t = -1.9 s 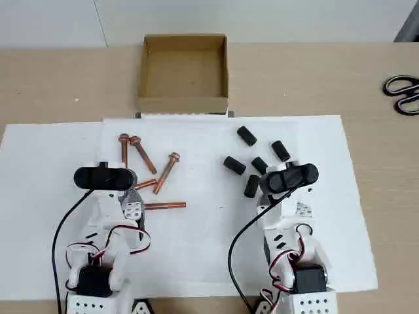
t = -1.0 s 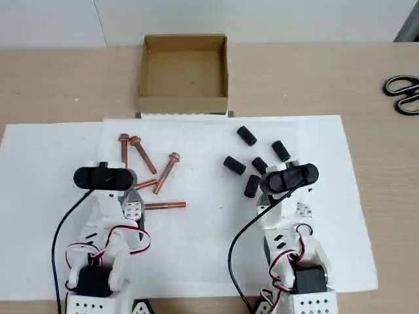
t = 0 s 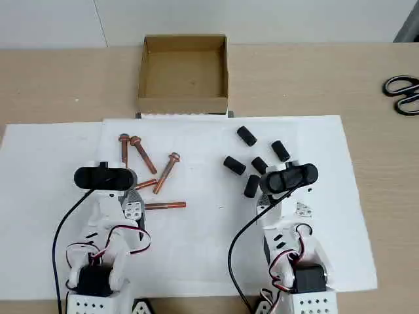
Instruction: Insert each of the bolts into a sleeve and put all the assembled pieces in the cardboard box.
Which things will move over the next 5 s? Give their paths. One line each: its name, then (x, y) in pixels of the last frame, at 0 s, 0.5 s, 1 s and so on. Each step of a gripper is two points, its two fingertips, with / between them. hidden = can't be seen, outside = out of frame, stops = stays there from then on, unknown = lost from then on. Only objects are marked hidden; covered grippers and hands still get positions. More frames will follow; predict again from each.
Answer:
left gripper: (124, 171)/(130, 170) (124, 171)/(130, 170) (124, 171)/(130, 170) (124, 171)/(130, 170) (124, 171)/(130, 170) (124, 171)/(130, 170) (124, 171)/(130, 170) (114, 168)/(121, 167) (102, 167)/(109, 166) (98, 157)/(105, 156) (99, 152)/(106, 152)
right gripper: (275, 171)/(269, 173) (275, 171)/(269, 173) (275, 171)/(269, 173) (275, 171)/(269, 173) (275, 171)/(269, 173) (275, 171)/(269, 173) (274, 171)/(268, 173) (288, 170)/(282, 171) (301, 164)/(287, 165) (294, 148)/(277, 148) (280, 137)/(263, 137)

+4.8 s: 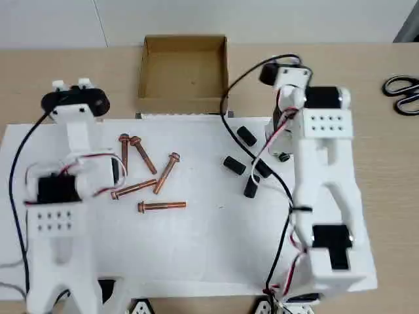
black sleeve: (247, 136) hidden hidden hidden hidden hidden hidden (270, 147) (278, 150) (288, 154) (291, 156)
left gripper: (96, 149)/(103, 149) (104, 156)/(111, 156) (111, 162)/(118, 163) (113, 164)/(120, 164) (113, 164)/(120, 164) (115, 168)/(122, 169) (115, 169)/(122, 170) (122, 159)/(129, 160) (140, 157)/(149, 159) (160, 158)/(173, 161) (164, 159)/(179, 163)
right gripper: (286, 137)/(269, 136) (272, 136)/(255, 139) (258, 134)/(241, 143) (254, 133)/(239, 144) (253, 132)/(240, 145) (252, 132)/(242, 145) (252, 133)/(244, 144) (268, 139)/(260, 149) (280, 144)/(273, 154) (289, 148)/(283, 158) (292, 149)/(285, 159)

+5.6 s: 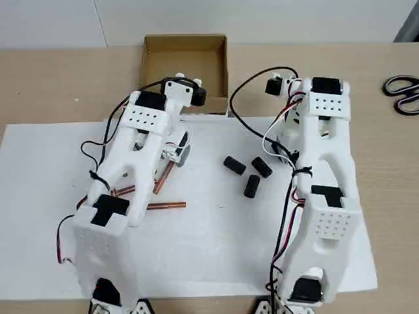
copper bolt: (167, 173) (166, 173) (163, 162) (158, 152) (151, 137) (140, 128) (139, 134) (147, 146) (159, 156) (173, 165) (178, 169)
black sleeve: (291, 156) (293, 153) (294, 145) (295, 139) hidden hidden hidden (201, 184) (201, 185) (200, 187) (196, 190)
left gripper: (162, 161)/(180, 166) (162, 168)/(179, 175) (161, 155)/(173, 160) (157, 141)/(167, 144) (149, 122)/(160, 124) (134, 117)/(149, 116) (130, 126)/(144, 123) (135, 139)/(147, 133) (145, 148)/(157, 141) (159, 155)/(172, 148) (165, 158)/(177, 152)
right gripper: (293, 150)/(286, 160) (295, 147)/(288, 157) (296, 140)/(288, 149) (294, 138)/(284, 145) (286, 156)/(274, 163) (279, 164)/(267, 170) (254, 170)/(243, 177) (221, 178)/(211, 187) (207, 183)/(198, 192) (207, 184)/(198, 194) (203, 187)/(193, 197)

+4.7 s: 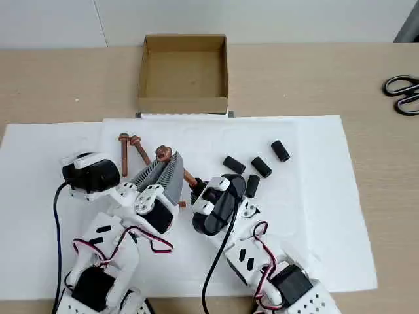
copper bolt: (179, 168) (178, 169) (181, 170) (187, 180) (192, 192) (193, 193) (196, 193) (197, 197) (202, 191) (218, 160) (234, 128)
black sleeve: (200, 188) (193, 192) (197, 189) (197, 189) (194, 194) (193, 193) (194, 192) (194, 194) (198, 188) (216, 157) (233, 126)
left gripper: (165, 158)/(177, 151) (164, 159)/(177, 153) (167, 160)/(179, 154) (174, 171)/(187, 166) (180, 185)/(193, 181) (180, 185)/(195, 183) (178, 183)/(201, 191) (166, 173)/(196, 181) (154, 165)/(178, 167) (138, 173)/(153, 174) (122, 181)/(129, 181)
right gripper: (207, 184)/(198, 194) (200, 188)/(191, 198) (205, 185)/(195, 195) (204, 186)/(194, 195) (200, 189)/(190, 199) (199, 189)/(190, 199) (200, 188)/(191, 198) (200, 190)/(191, 200) (204, 184)/(194, 193) (222, 155)/(211, 162) (241, 126)/(228, 131)

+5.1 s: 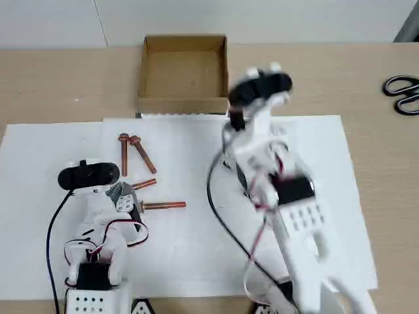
copper bolt: (237, 122) (216, 67) (205, 61) (203, 68) (206, 75) (209, 82) stops
black sleeve: (237, 120) (215, 64) (204, 56) (203, 65) (206, 73) (209, 80) (209, 80) hidden (209, 80) stops
left gripper: (118, 183)/(124, 182) (126, 170)/(132, 169) (126, 166)/(132, 166) stops
right gripper: (244, 120)/(231, 125) (222, 64)/(210, 68) (211, 56)/(199, 60) (211, 65)/(198, 68) (217, 72)/(202, 75) (223, 80)/(206, 83) (225, 97)/(208, 105) (235, 137)/(218, 147) (239, 153)/(223, 166) (238, 158)/(228, 170) (235, 160)/(227, 171)

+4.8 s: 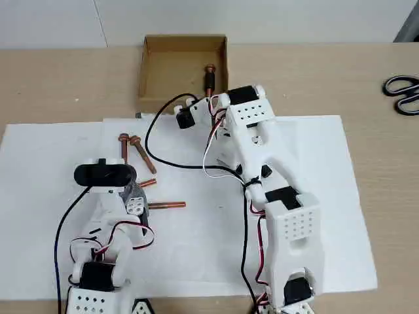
black sleeve: (234, 165) (230, 166) (225, 167) (243, 158) (287, 185) (304, 206) (312, 222) (316, 229) stops
copper bolt: (124, 154) (124, 154) (124, 154) (124, 154) (124, 154) (124, 154) (124, 154) (124, 154) (124, 154) (120, 155) (114, 156)
copper bolt: (143, 154) (143, 154) (143, 154) (143, 154) (143, 154) (143, 154) (143, 154) (143, 154) (143, 154) (139, 154) (133, 154)
left gripper: (126, 166)/(132, 166) (126, 166)/(132, 166) (126, 166)/(132, 166) (125, 166)/(131, 165) (112, 167)/(125, 166) (108, 154)/(125, 154) (108, 138)/(127, 138) (111, 134)/(131, 134) (116, 137)/(135, 138) (114, 141)/(131, 141) (108, 145)/(121, 144)
right gripper: (237, 160)/(229, 171) (232, 160)/(224, 171) (227, 160)/(219, 171) (245, 152)/(237, 162) (289, 179)/(282, 189) (306, 199)/(299, 209) (314, 215)/(307, 226) (318, 222)/(310, 232) stops

